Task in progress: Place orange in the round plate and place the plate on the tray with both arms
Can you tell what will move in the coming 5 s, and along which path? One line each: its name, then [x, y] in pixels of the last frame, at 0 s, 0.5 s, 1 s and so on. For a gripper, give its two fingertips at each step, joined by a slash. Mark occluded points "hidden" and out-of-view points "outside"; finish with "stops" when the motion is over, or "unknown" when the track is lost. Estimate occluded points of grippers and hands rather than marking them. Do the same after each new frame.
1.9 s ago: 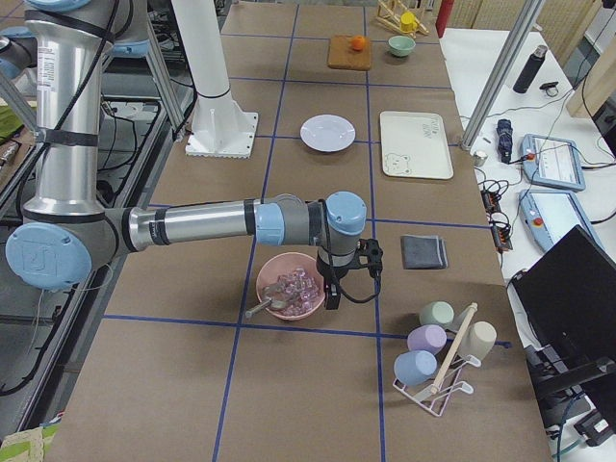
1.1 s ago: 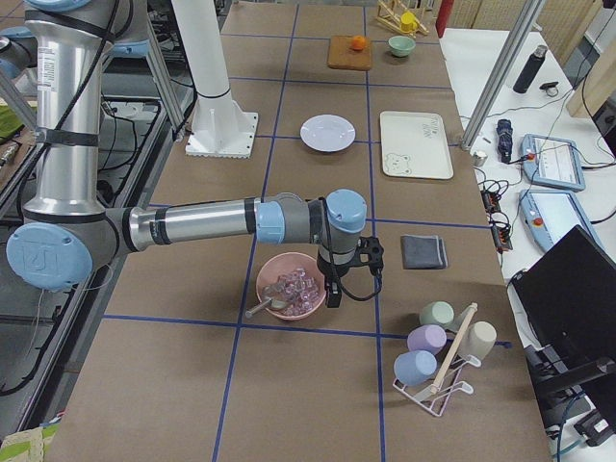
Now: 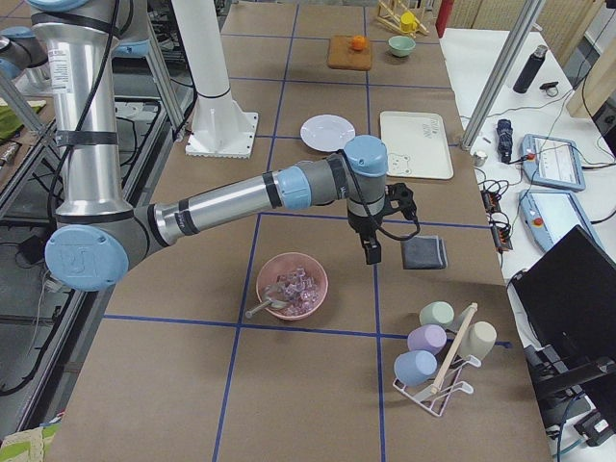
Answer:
robot's left gripper: outside outside [370, 6]/[364, 14] [366, 26]/[362, 34] [364, 33]/[360, 42] [362, 38]/[357, 47] [359, 43]/[355, 51] [361, 44]/[357, 50] [370, 45]/[367, 50] [361, 78]/[360, 86] [332, 117]/[333, 127]
robot's right gripper: [360, 233]/[371, 262] [376, 211]/[385, 239] [376, 182]/[378, 204] [364, 161]/[364, 183] [360, 161]/[359, 184] [360, 162]/[358, 184] [360, 163]/[358, 185] [360, 162]/[358, 184] [359, 158]/[358, 181] [358, 154]/[357, 177] [356, 151]/[354, 174]

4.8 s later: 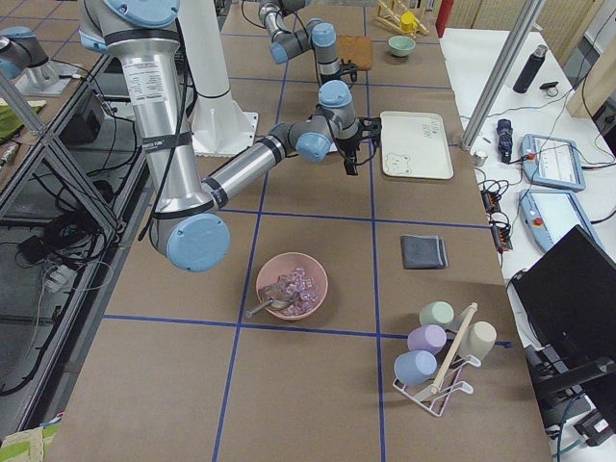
robot's left gripper: [341, 105]/[341, 114] [325, 127]/[325, 138] [325, 128]/[325, 140] [337, 103]/[335, 114] [361, 57]/[355, 68] [376, 13]/[368, 23] outside outside outside stops
robot's right gripper: [357, 152]/[355, 174] [355, 150]/[353, 173] [354, 149]/[353, 172] [354, 144]/[352, 167] [351, 128]/[344, 151] [341, 113]/[329, 134] [332, 112]/[321, 134] [319, 120]/[309, 142] [311, 127]/[302, 147] [312, 133]/[304, 151] [315, 136]/[308, 151]

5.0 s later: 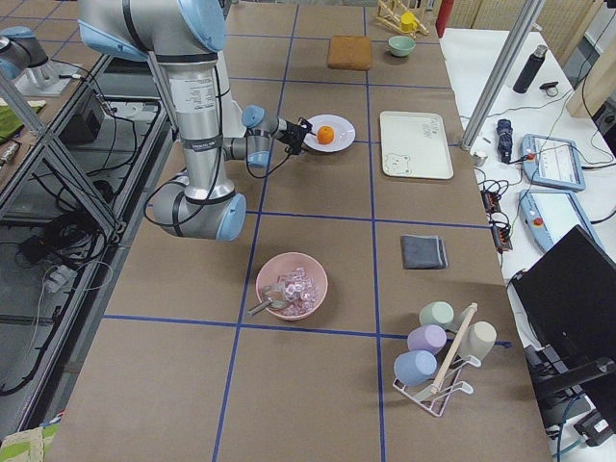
orange: [325, 135] [326, 134] [327, 133] [330, 129] [342, 127] [369, 126] [396, 125] [417, 127] [427, 136] stops
white round plate: [327, 133] [328, 132] [330, 131] [333, 128] [344, 127] [368, 125] [392, 124] [411, 126] [422, 135] [419, 136] [417, 137]
robot's right gripper: [315, 136]/[308, 151] [315, 138]/[309, 150] [316, 142]/[314, 146] [320, 136]/[318, 139] [327, 123]/[326, 124] [346, 115]/[346, 116] [375, 119]/[374, 120] [398, 123]/[397, 124] [403, 131]/[402, 132] [400, 122]/[393, 130] [377, 108]/[366, 127]

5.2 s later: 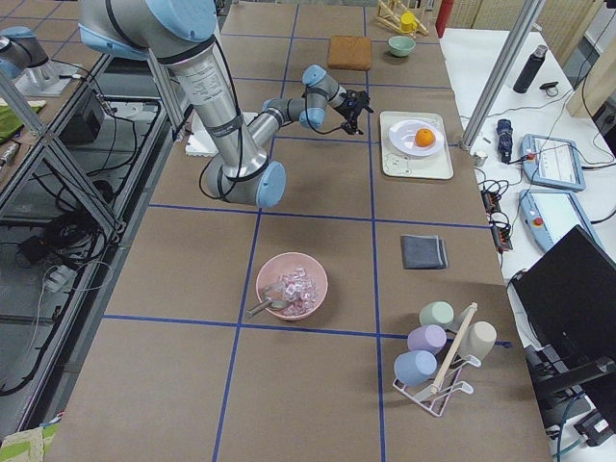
robot's right gripper: [372, 113]/[362, 133] [374, 149]/[371, 168] [386, 201]/[392, 224] [371, 259]/[382, 287] [324, 318]/[330, 354] [306, 334]/[309, 372] [299, 339]/[301, 377] [297, 336]/[299, 374] [294, 322]/[296, 360] [292, 318]/[295, 356] [293, 318]/[296, 355]

